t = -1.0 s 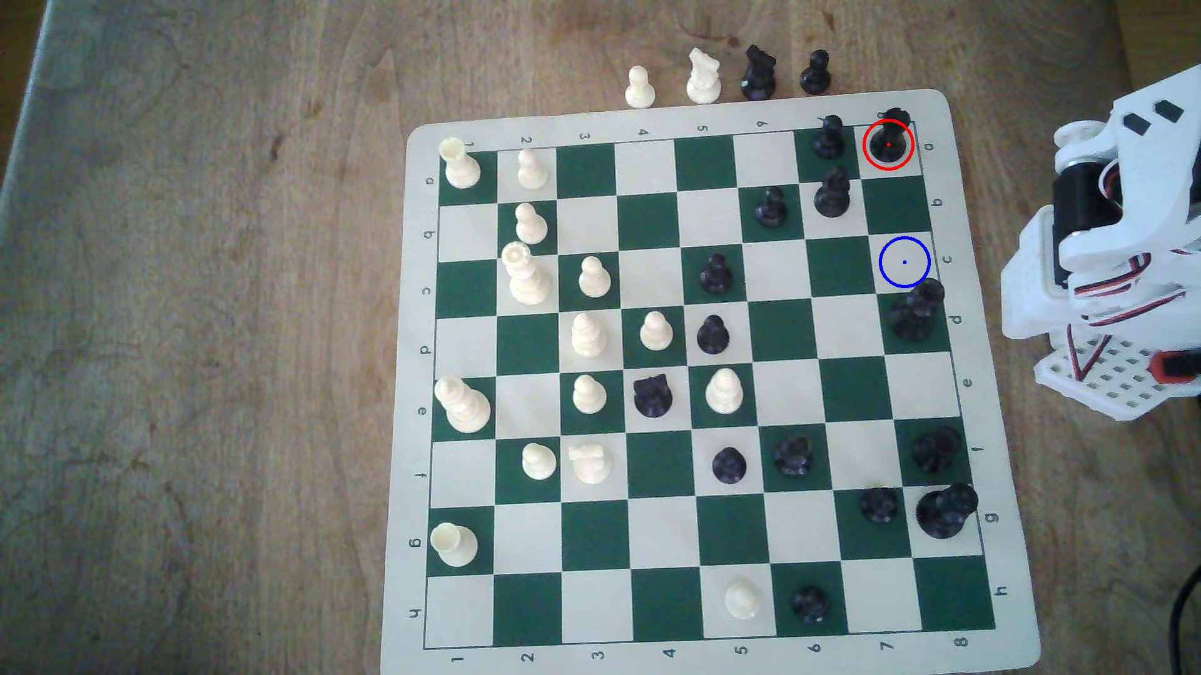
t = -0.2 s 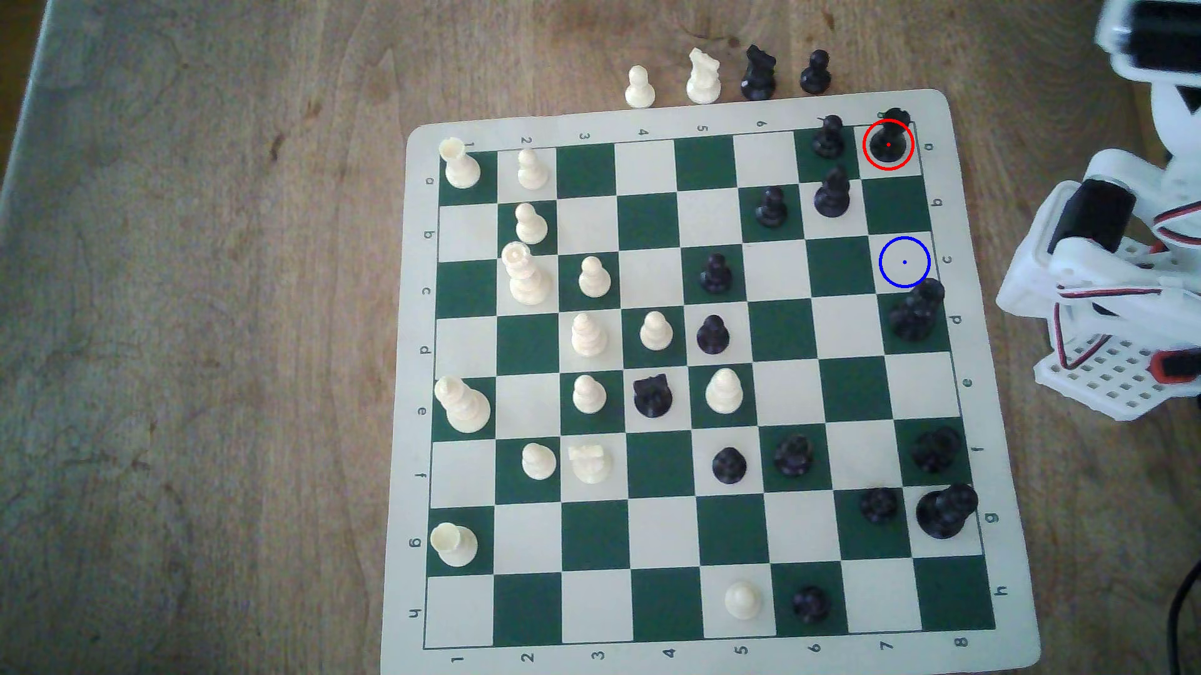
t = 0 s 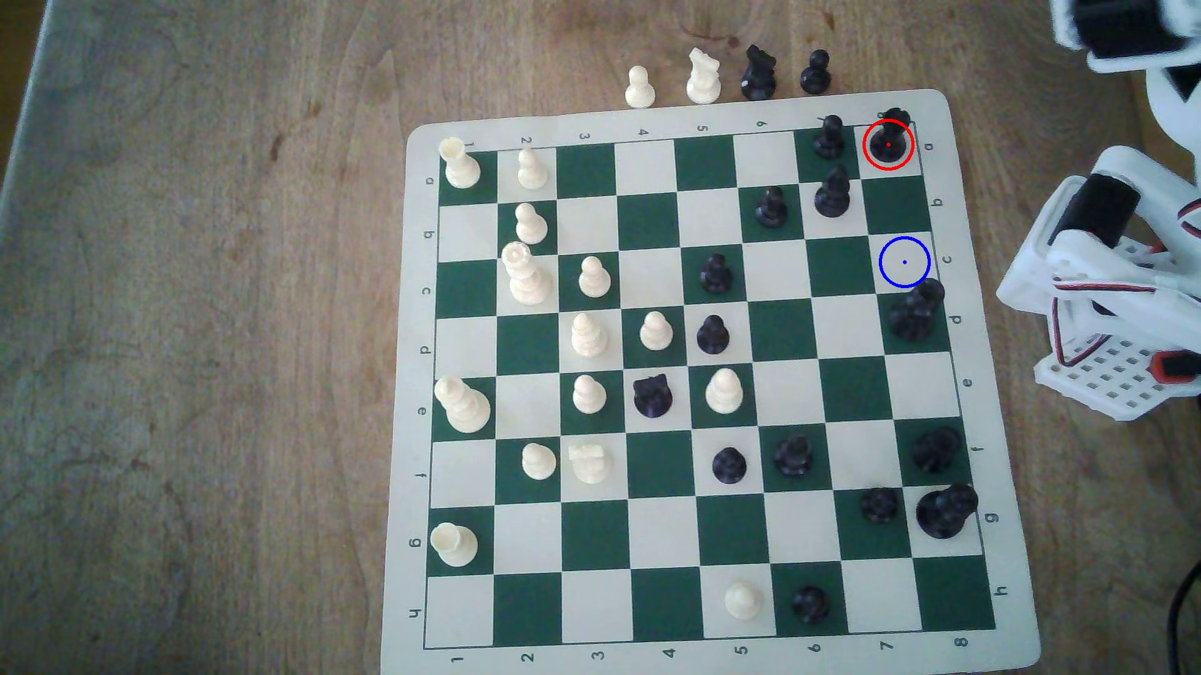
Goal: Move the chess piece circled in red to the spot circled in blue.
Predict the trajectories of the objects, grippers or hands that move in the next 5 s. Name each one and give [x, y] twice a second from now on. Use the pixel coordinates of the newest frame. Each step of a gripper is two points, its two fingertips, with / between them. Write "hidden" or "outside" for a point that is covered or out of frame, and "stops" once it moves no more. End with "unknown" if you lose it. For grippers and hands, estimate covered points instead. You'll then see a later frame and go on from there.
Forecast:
black rook: [889, 135] [889, 135] [889, 135] [889, 135] [889, 135] [889, 135] [889, 135] [898, 149] [912, 188] [911, 232] [909, 259]
gripper: outside [894, 12]/outside [906, 105]/[927, 91] [934, 151]/[960, 136] [895, 139]/[925, 121] [878, 120]/[907, 101] [870, 120]/[890, 107] [872, 119]/[886, 109] [901, 208]/[911, 195] [895, 240]/[902, 225] [899, 260]/[905, 246]

